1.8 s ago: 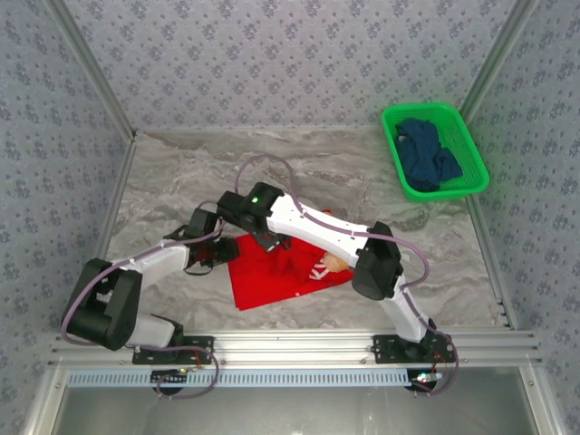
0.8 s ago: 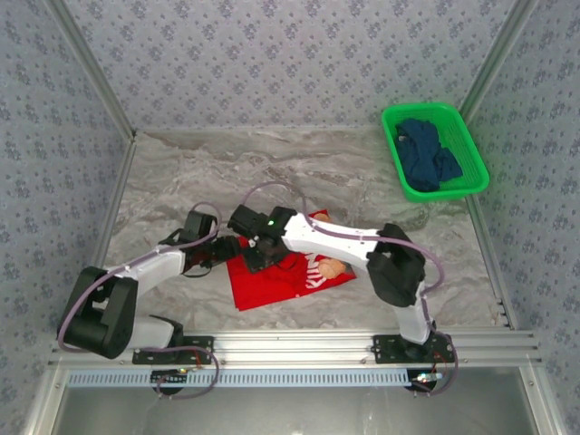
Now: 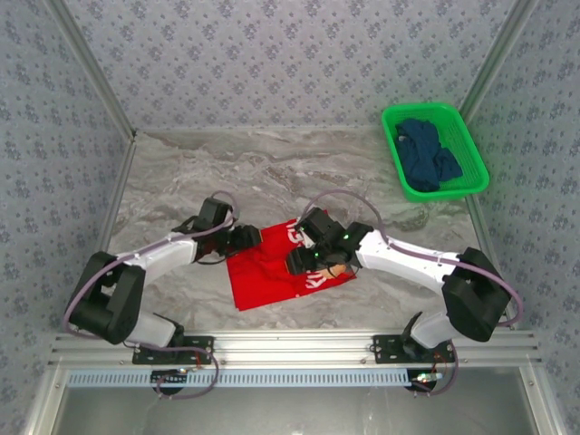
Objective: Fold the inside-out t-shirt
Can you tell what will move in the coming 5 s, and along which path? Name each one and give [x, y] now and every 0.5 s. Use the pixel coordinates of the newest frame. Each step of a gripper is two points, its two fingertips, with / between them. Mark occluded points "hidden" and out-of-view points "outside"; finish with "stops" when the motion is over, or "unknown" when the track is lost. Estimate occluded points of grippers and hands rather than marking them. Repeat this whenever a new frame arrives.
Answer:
red printed t-shirt: [286, 261] [286, 261] [278, 258] [271, 256] [268, 254] [268, 254] [268, 255] [268, 256] [287, 255] [291, 259] [291, 259]
robot's left gripper: [246, 246]/[259, 240] [249, 235]/[251, 234] [243, 230]/[245, 230] [241, 217]/[242, 217] [237, 209]/[238, 208] [217, 222]/[226, 218] [202, 226]/[219, 218] [232, 264]/[248, 259] [253, 235]/[269, 232] [237, 219]/[253, 215] [244, 233]/[251, 230]
robot's right gripper: [292, 266]/[308, 262] [283, 271]/[284, 271] [261, 279]/[262, 278] [237, 284]/[238, 284] [232, 273]/[233, 272] [220, 289]/[228, 283] [269, 239]/[281, 235] [288, 227]/[299, 226] [325, 266]/[338, 267] [316, 213]/[331, 214] [307, 204]/[315, 205]

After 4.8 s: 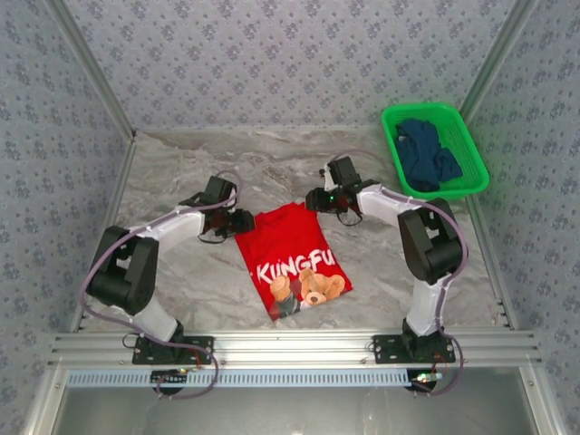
robot's left gripper: [241, 229]/[251, 226] [249, 231]/[249, 231] [242, 228]/[242, 228] [232, 240]/[232, 240] [228, 229]/[240, 225] [251, 231]/[262, 228] [240, 207]/[256, 203] [234, 219]/[253, 213] [243, 227]/[261, 221] [249, 225]/[259, 222] [256, 222]/[258, 222]
robot's right gripper: [309, 203]/[321, 205] [308, 204]/[309, 204] [304, 197]/[304, 197] [294, 201]/[301, 200] [304, 209]/[314, 208] [318, 256]/[325, 255] [318, 223]/[335, 223] [306, 206]/[327, 204] [299, 216]/[318, 214] [299, 217]/[310, 215] [299, 217]/[303, 217]

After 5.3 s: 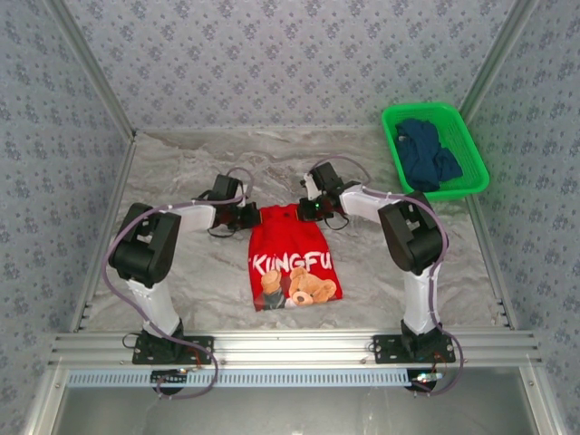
red printed t-shirt: [293, 258] [289, 197] [292, 189] [300, 232] stops
robot's left gripper: [259, 220]/[259, 220] [254, 161]/[255, 161] [261, 197]/[261, 197] [267, 222]/[267, 222] [267, 217]/[267, 217] [251, 212]/[266, 210] [271, 225]/[286, 224] [262, 243]/[277, 242] [278, 244]/[292, 244] [264, 230]/[279, 228] [261, 231]/[277, 227]
robot's right gripper: [300, 216]/[301, 215] [304, 156]/[305, 156] [317, 190]/[319, 190] [328, 216]/[329, 215] [323, 209]/[327, 208] [325, 200]/[342, 197] [312, 211]/[325, 211] [317, 213]/[330, 214] [319, 235]/[331, 236] [327, 220]/[342, 222] [321, 228]/[336, 231]

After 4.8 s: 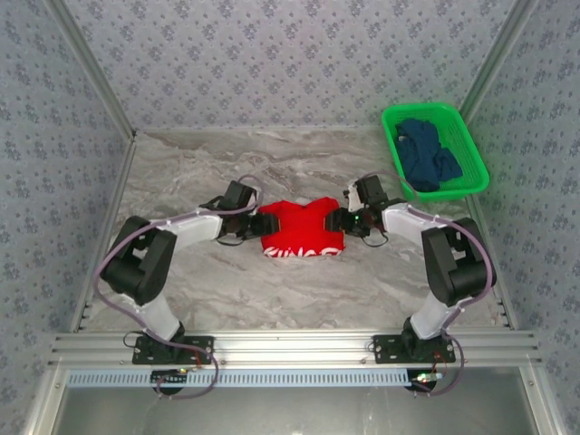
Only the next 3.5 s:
red printed t-shirt: [302, 229] [302, 229] [305, 227] [258, 198] [205, 178] [184, 171] stops
robot's left gripper: [261, 232]/[276, 228] [254, 235]/[273, 230] [267, 230]/[273, 229] [236, 194]/[236, 194] [158, 170]/[158, 170] [141, 175]/[163, 171] [156, 206]/[187, 196] [161, 212]/[192, 207]
robot's right gripper: [326, 226]/[342, 229] [321, 227]/[335, 230] [321, 228]/[335, 231] [334, 216]/[349, 219] [334, 212]/[349, 215] [339, 210]/[359, 210] [373, 202]/[408, 199] [389, 216]/[422, 219]

